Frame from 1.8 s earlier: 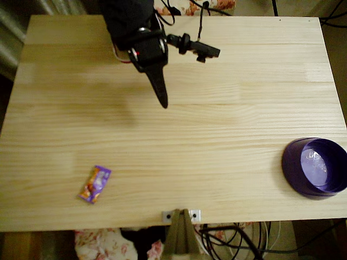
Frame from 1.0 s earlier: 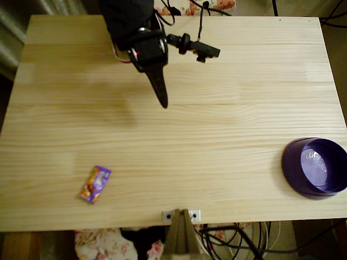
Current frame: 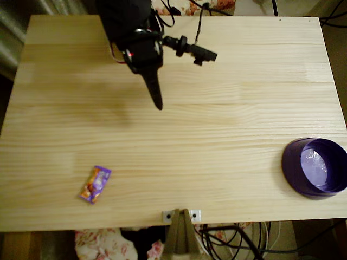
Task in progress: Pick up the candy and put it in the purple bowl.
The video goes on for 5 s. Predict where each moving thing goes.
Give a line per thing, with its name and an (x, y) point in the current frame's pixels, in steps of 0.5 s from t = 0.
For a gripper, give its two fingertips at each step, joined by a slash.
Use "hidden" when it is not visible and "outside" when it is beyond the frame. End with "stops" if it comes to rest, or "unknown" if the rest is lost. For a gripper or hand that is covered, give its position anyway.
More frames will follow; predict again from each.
gripper: (161, 110)/(161, 110) (156, 111)/(156, 111) (135, 86)/(135, 86) (143, 97)/(137, 102) (138, 108)/(130, 112) (132, 118)/(123, 119) (125, 146)/(112, 145) (133, 121)/(124, 120) (138, 132)/(134, 132) (125, 154)/(96, 153) (123, 168)/(87, 170)

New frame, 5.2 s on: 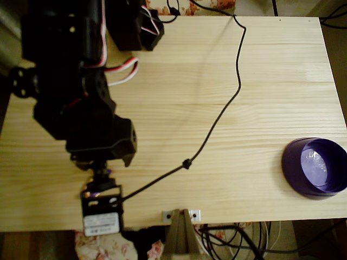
purple and orange wrapped candy: (95, 184) (95, 184) (95, 184) (97, 184) (104, 184) (117, 185) (126, 185) hidden hidden hidden hidden
gripper: (125, 167)/(91, 171) (126, 173)/(91, 177) (121, 181)/(86, 185) (120, 187)/(86, 189) (114, 184)/(101, 185) (109, 173)/(106, 173) (114, 175)/(92, 173) (128, 180)/(104, 172) (142, 186)/(120, 176) (149, 185)/(128, 174) (148, 187)/(128, 178)

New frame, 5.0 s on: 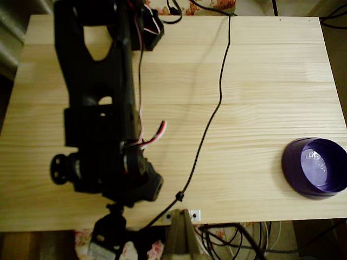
gripper: (148, 187)/(128, 178) (141, 190)/(118, 178) (139, 200)/(114, 183) (139, 197)/(119, 184) (139, 189)/(125, 181) (137, 182)/(127, 176) (136, 180)/(128, 176) (139, 183)/(125, 176) (136, 185)/(128, 181) (136, 179)/(133, 178) (137, 180)/(134, 179)

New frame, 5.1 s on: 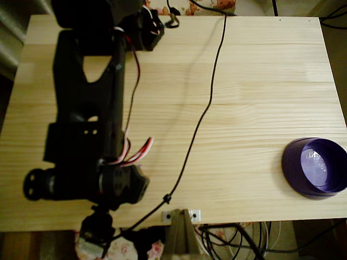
purple and orange wrapped candy: hidden (117, 170) (117, 170) (117, 170) (117, 170) (117, 170) (121, 165) (120, 159) (117, 156) (113, 152) (108, 145)
gripper: (136, 180)/(134, 179) (128, 170)/(123, 167) (124, 159)/(118, 156) (126, 173)/(103, 165) (126, 176)/(101, 168) (126, 175)/(109, 170) (127, 170)/(116, 165) (128, 166)/(117, 162) (129, 159)/(118, 155) (126, 153)/(115, 150) (118, 149)/(105, 146)

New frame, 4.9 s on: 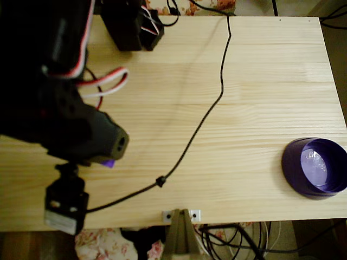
purple and orange wrapped candy: (110, 149) (103, 125) (101, 93) (108, 67) (140, 51) (173, 51) (211, 66) (258, 100) (305, 135) (325, 133) (345, 122)
gripper: (120, 152)/(107, 148) (111, 128)/(98, 124) (108, 96)/(93, 93) (121, 72)/(106, 72) (152, 57)/(137, 59) (183, 54)/(168, 59) (219, 62)/(205, 70) (267, 95)/(255, 104) (313, 127)/(303, 137) (340, 128)/(331, 139) outside

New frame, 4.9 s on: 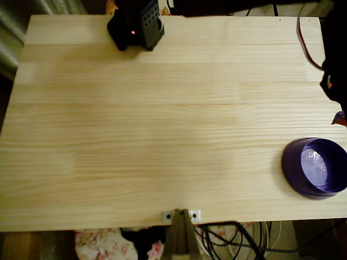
purple and orange wrapped candy: (345, 120) (346, 132) hidden hidden (318, 168) stops
gripper: outside outside outside outside outside outside (322, 159)/(322, 160) (282, 159)/(282, 159) outside (111, 70)/(111, 70) (135, 94)/(135, 94)

